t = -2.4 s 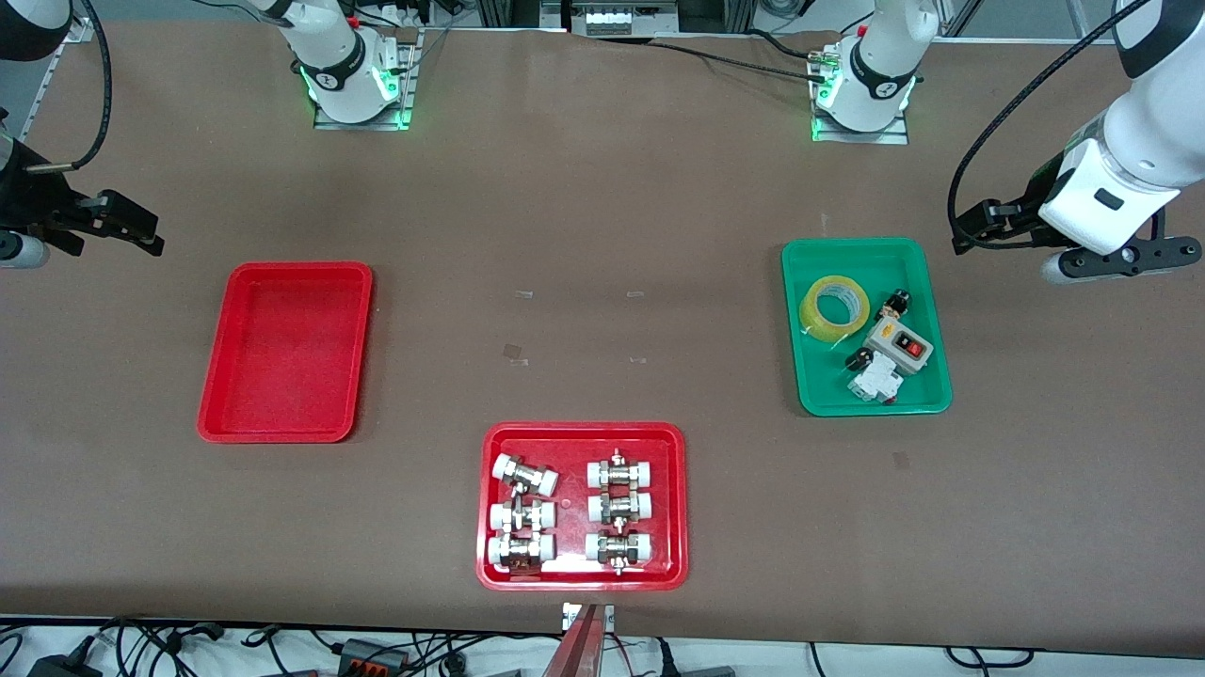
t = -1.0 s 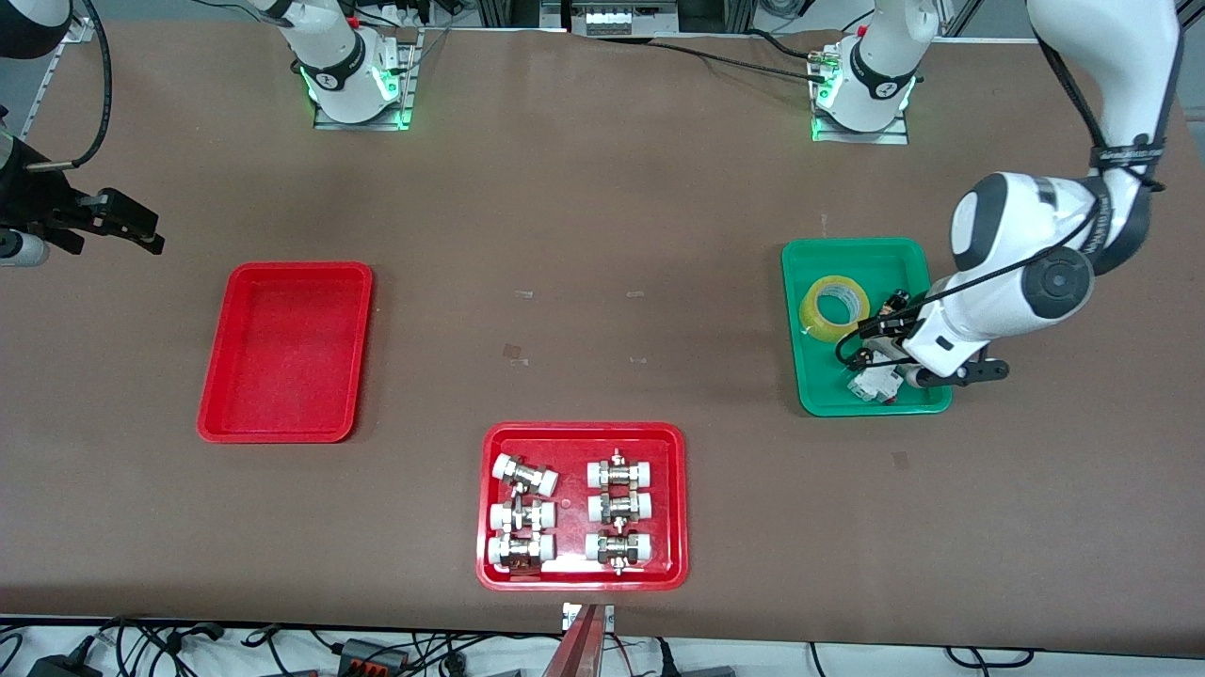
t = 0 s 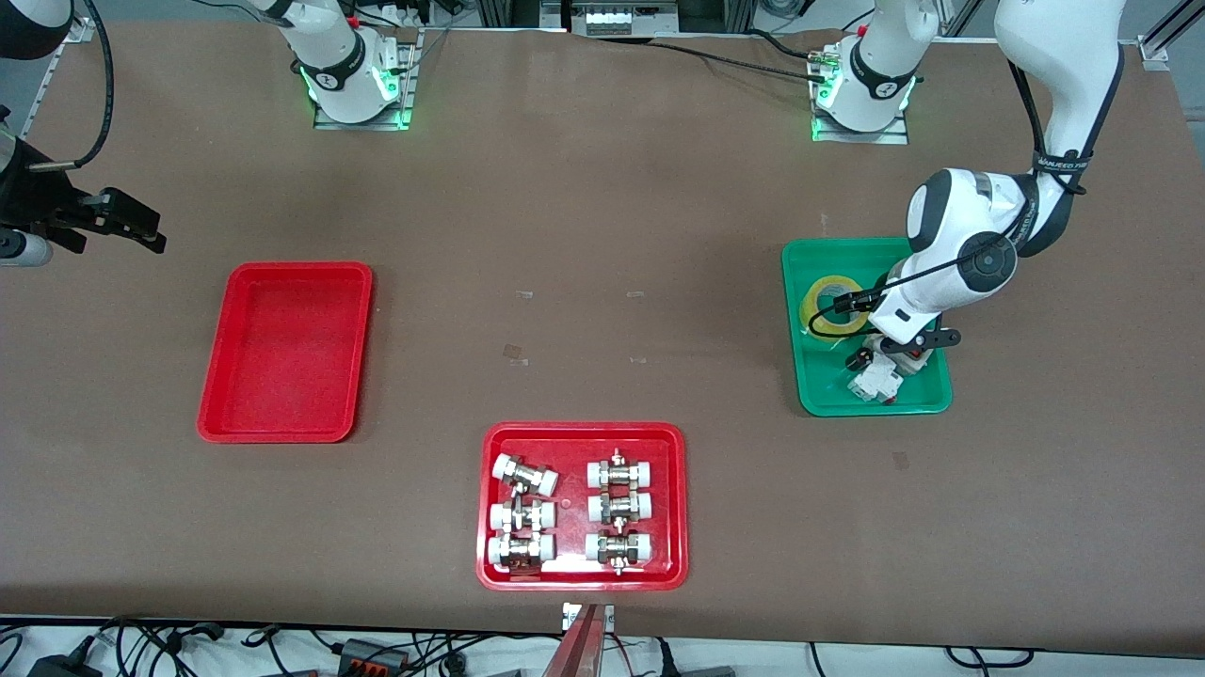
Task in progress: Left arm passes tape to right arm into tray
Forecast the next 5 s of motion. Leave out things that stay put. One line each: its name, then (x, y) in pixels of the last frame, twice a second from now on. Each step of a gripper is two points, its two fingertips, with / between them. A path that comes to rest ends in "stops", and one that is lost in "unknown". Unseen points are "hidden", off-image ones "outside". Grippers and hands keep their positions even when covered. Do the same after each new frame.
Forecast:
yellow tape roll: (834, 307) (834, 307) (833, 308) (841, 304) (866, 267) (756, 253) (620, 269) (548, 290) (521, 279) (502, 287) (495, 300)
robot's left gripper: (841, 309)/(889, 303) (845, 306)/(877, 302) (852, 304)/(862, 302) (863, 305)/(873, 303) (896, 254)/(910, 252) (809, 248)/(823, 249) (643, 270)/(656, 270) (573, 282)/(585, 280) (546, 268)/(558, 264) (524, 274)/(535, 269) (515, 291)/(527, 286)
robot's right gripper: (84, 246)/(158, 246) (85, 246)/(158, 246) (85, 246)/(158, 246) (85, 246)/(158, 246) (86, 246)/(159, 246) (89, 244)/(162, 245) (191, 275)/(259, 265) (301, 295)/(357, 277) (399, 309)/(437, 289) (428, 317)/(457, 296) (441, 320)/(468, 296)

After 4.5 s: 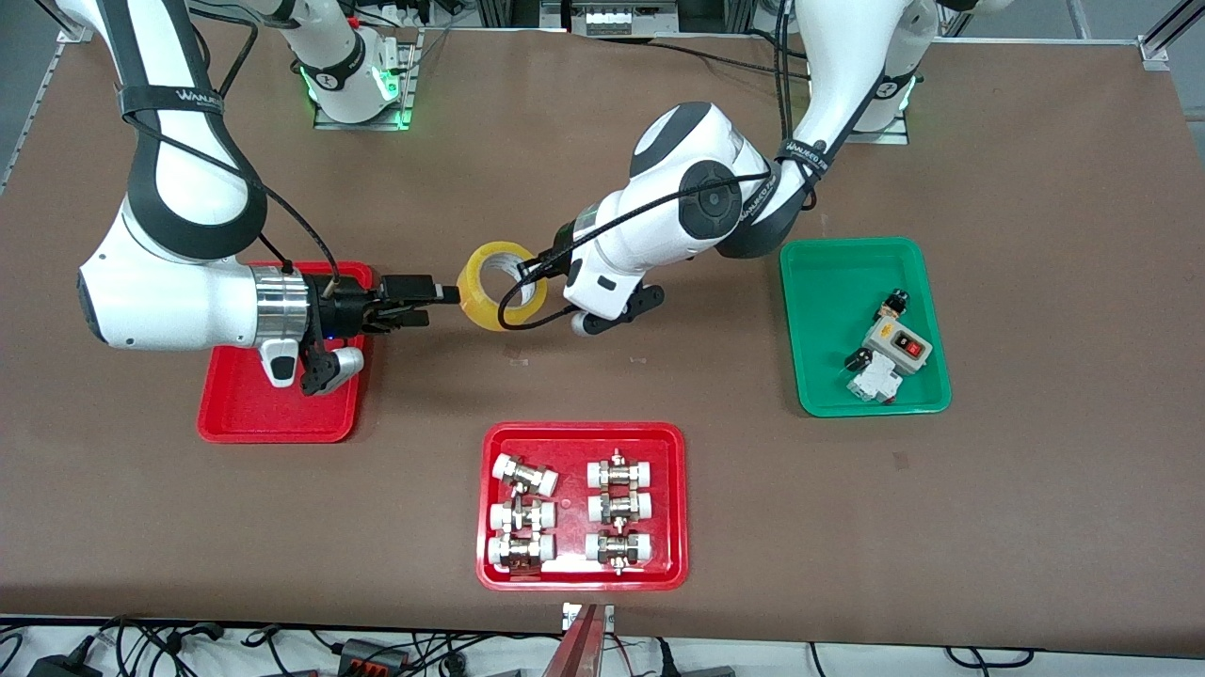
yellow tape roll: (503, 286) (496, 299) (491, 307) (491, 307) (491, 309) (491, 310) (491, 310) (444, 340) (346, 370) (299, 362) (300, 348)
robot's left gripper: (525, 272)/(536, 268) (516, 291)/(527, 286) (513, 292)/(524, 287) (514, 293)/(525, 288) (514, 293)/(525, 289) (512, 303)/(536, 293) (574, 302)/(627, 278) (758, 295)/(817, 281) (875, 276)/(946, 278) (960, 296)/(1030, 300) (967, 252)/(1043, 256)
robot's right gripper: (427, 317)/(457, 296) (440, 320)/(467, 296) (444, 321)/(469, 296) (459, 318)/(474, 302) (459, 318)/(473, 302) (458, 319)/(472, 304) (458, 320)/(472, 305) (418, 345)/(433, 334) (311, 371)/(321, 369) (266, 358)/(273, 360) (272, 345)/(278, 347)

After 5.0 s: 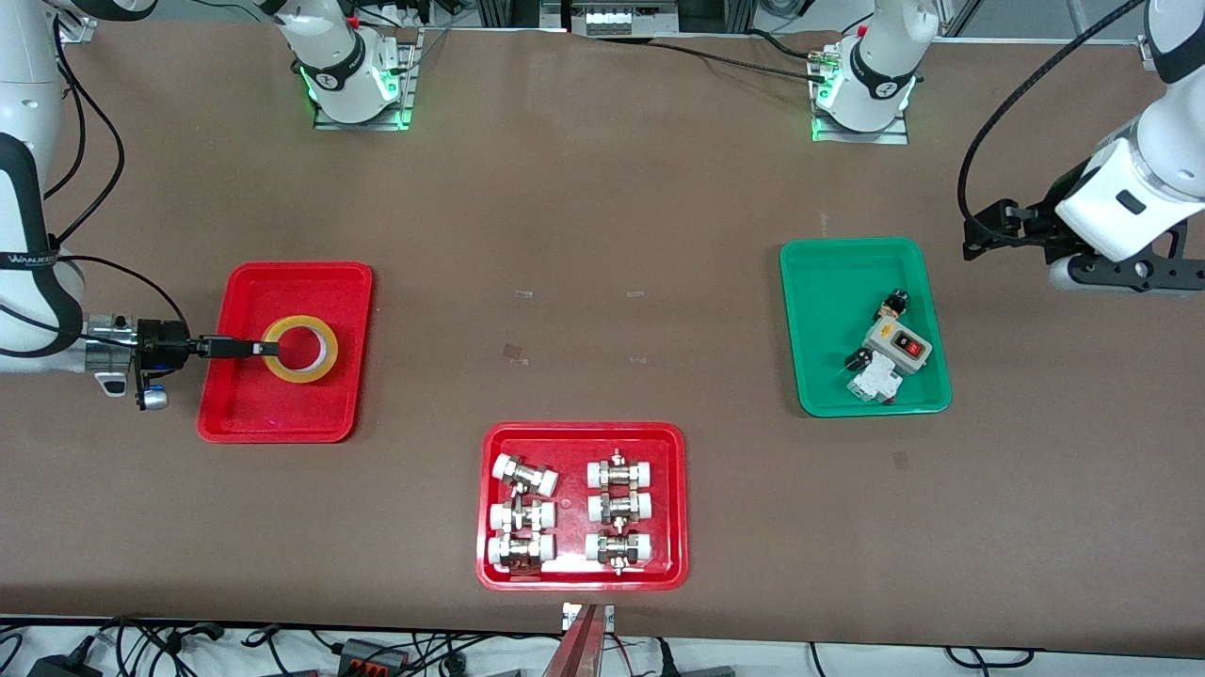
robot's right gripper: (271, 346)/(278, 348) (276, 340)/(282, 340) (267, 340)/(279, 338) (251, 349)/(278, 341) (242, 359)/(276, 344) (244, 372)/(284, 351) (190, 373)/(245, 365) (93, 334)/(163, 332) (57, 327)/(132, 326) (51, 316)/(129, 315) (76, 276)/(150, 276)

